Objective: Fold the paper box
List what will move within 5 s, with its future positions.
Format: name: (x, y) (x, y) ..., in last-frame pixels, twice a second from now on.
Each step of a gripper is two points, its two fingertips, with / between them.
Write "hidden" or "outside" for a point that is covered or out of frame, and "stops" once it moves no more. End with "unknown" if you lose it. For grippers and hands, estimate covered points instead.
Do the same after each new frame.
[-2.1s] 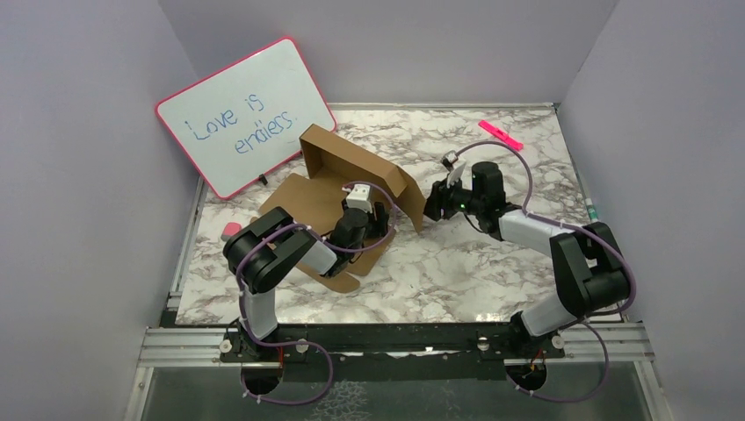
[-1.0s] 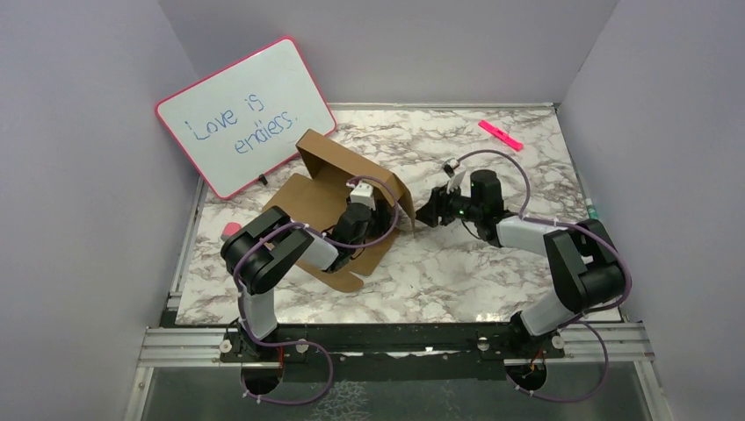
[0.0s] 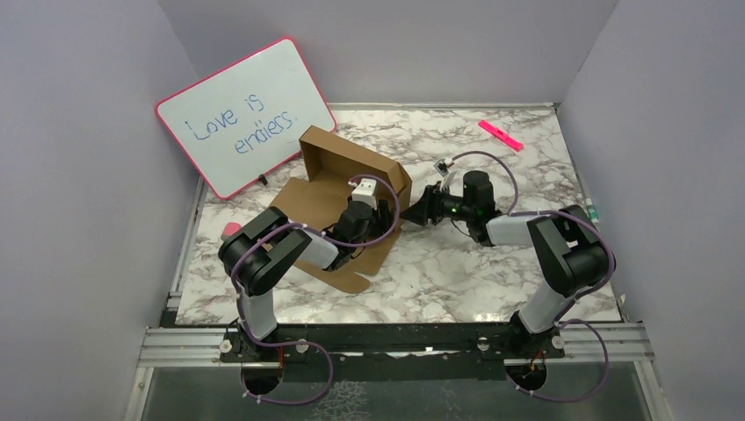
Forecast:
brown cardboard box: (338, 207) (338, 210) (335, 211) (335, 213) (338, 218) (338, 224) stops
robot's left gripper: (375, 213)/(391, 216) (374, 214)/(391, 217) (359, 214)/(377, 216) (351, 218)/(367, 218) (357, 223)/(372, 224) (354, 231)/(371, 233) (342, 180)/(364, 184) (313, 135)/(339, 135) (324, 138)/(346, 140) (336, 143)/(354, 145) (336, 147)/(352, 146)
robot's right gripper: (400, 214)/(408, 211) (392, 213)/(400, 208) (390, 213)/(398, 206) (385, 197)/(395, 186) (374, 193)/(385, 181) (372, 190)/(381, 179) (370, 188)/(379, 177) (368, 188)/(377, 176) (367, 188)/(375, 175) (366, 184)/(376, 168) (361, 177)/(372, 157)

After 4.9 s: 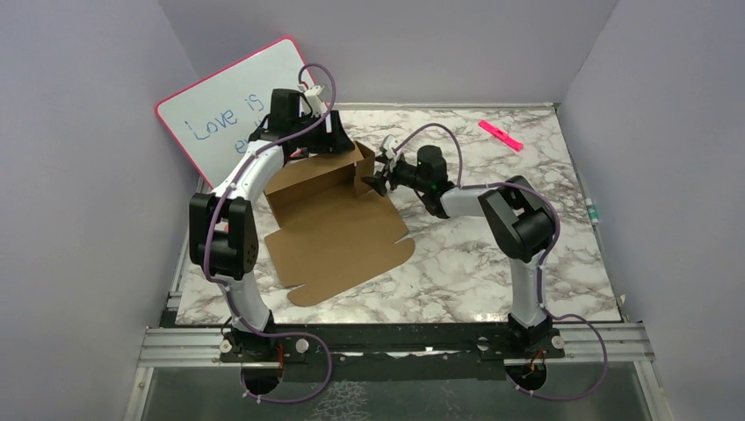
brown cardboard box: (334, 224) (334, 223) (334, 221) (335, 219) (339, 221) (353, 226) (357, 240) (359, 247) (371, 245) stops
robot's left gripper: (336, 145)/(353, 146) (335, 149)/(351, 146) (333, 149)/(348, 143) (334, 149)/(348, 143) (339, 152)/(351, 145) (354, 153)/(367, 148) (365, 172)/(378, 167) stops
robot's right gripper: (363, 178)/(374, 159) (358, 176)/(368, 157) (354, 173)/(362, 155) (347, 172)/(354, 157) (353, 169)/(358, 161) (370, 169)/(375, 162) (380, 194)/(387, 187) (375, 191)/(383, 180) (379, 182)/(386, 176) stops

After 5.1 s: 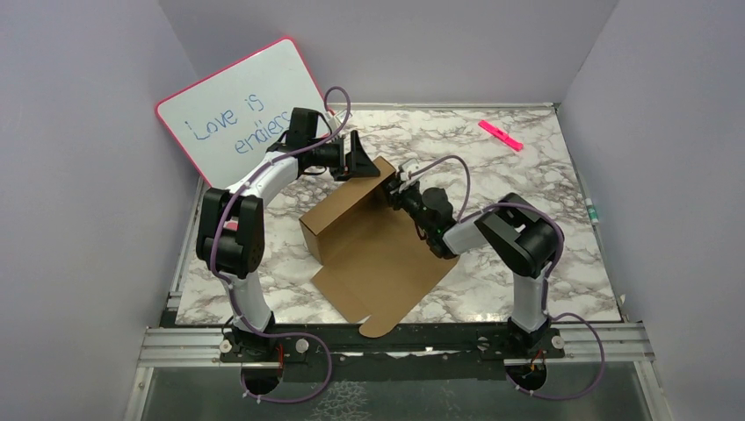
brown cardboard box: (375, 245) (375, 240) (376, 237) (381, 242) (381, 242) (381, 242) (377, 238) (371, 231) (360, 210) (362, 201) (369, 200)
robot's left gripper: (367, 177)/(380, 172) (365, 173)/(378, 169) (365, 171)/(378, 167) (357, 174)/(371, 168) (336, 156)/(360, 157) (349, 176)/(378, 192) (347, 181)/(361, 193) (333, 178)/(333, 178) (311, 191)/(311, 191) (325, 213)/(326, 213) (314, 208)/(335, 198)
robot's right gripper: (380, 180)/(386, 176) (382, 171)/(387, 169) (381, 169)/(388, 166) (384, 184)/(405, 174) (407, 194)/(439, 182) (441, 203)/(476, 199) (446, 213)/(479, 212) (452, 204)/(486, 203) (460, 182)/(497, 178) (440, 169)/(478, 156) (399, 172)/(427, 153)

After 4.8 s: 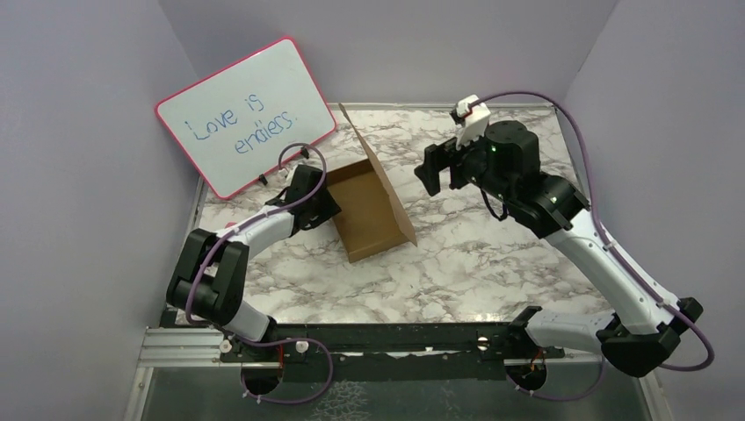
robot's left gripper: (328, 214)/(338, 208) (283, 174)/(314, 168) (251, 174)/(288, 170) (243, 173)/(281, 169) (254, 172)/(293, 175) (264, 177)/(302, 183) (270, 183)/(307, 187) (258, 169)/(293, 175) (272, 151)/(301, 165) (295, 164)/(308, 173) (310, 170)/(310, 170)
robot's right gripper: (417, 169)/(450, 151) (372, 174)/(398, 153) (365, 178)/(379, 165) (371, 178)/(371, 177) (382, 163)/(382, 162) (386, 162)/(389, 137) (442, 169)/(459, 150) (430, 161)/(442, 141) (426, 159)/(431, 148) (427, 156)/(428, 153) (426, 155)/(426, 155)

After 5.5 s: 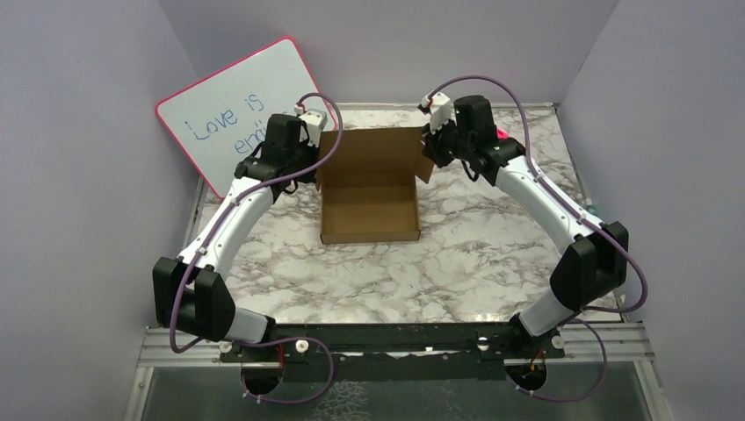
brown cardboard box: (370, 186) (369, 184) (369, 186) (372, 184) (374, 189) (373, 207) (372, 217) (371, 216) (370, 216) (371, 220) (371, 224)
robot's left gripper: (316, 169)/(316, 169) (321, 168)/(321, 168) (324, 169)/(324, 169) (326, 168)/(326, 168) (327, 185)/(327, 185) (322, 209)/(336, 208) (312, 230)/(337, 228) (290, 212)/(320, 210) (295, 186)/(324, 185) (305, 226)/(330, 224) (311, 242)/(333, 238)
robot's right gripper: (423, 152)/(423, 152) (418, 150)/(418, 150) (417, 153)/(418, 153) (416, 151)/(417, 151) (418, 168)/(419, 168) (412, 195)/(421, 194) (413, 213)/(434, 208) (426, 198)/(451, 192) (417, 186)/(443, 182) (420, 225)/(443, 221) (417, 239)/(437, 236)

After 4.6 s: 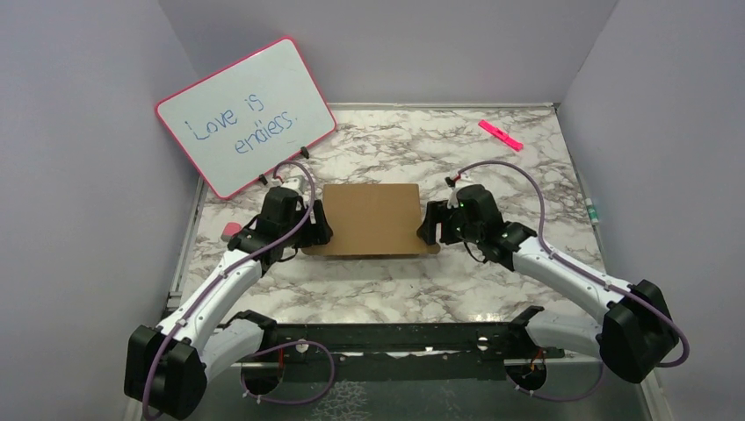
brown cardboard box: (371, 221) (372, 223) (377, 217) (378, 216) (378, 216) (378, 216) (378, 216) (377, 219) (368, 241) (372, 223) (370, 217)
robot's left gripper: (307, 234)/(331, 231) (314, 245)/(334, 240) (325, 232)/(341, 227) (297, 200)/(328, 195) (264, 192)/(300, 188) (264, 197)/(299, 193) (265, 198)/(301, 194) (268, 190)/(303, 188) (255, 165)/(294, 165) (261, 175)/(299, 177) (272, 181)/(309, 186)
robot's right gripper: (419, 231)/(441, 227) (417, 240)/(435, 238) (415, 230)/(435, 226) (403, 222)/(425, 206) (377, 262)/(390, 233) (373, 262)/(377, 239) (374, 247)/(374, 243) (372, 237)/(372, 236) (366, 227)/(366, 227) (376, 198)/(376, 198) (369, 204)/(372, 181)

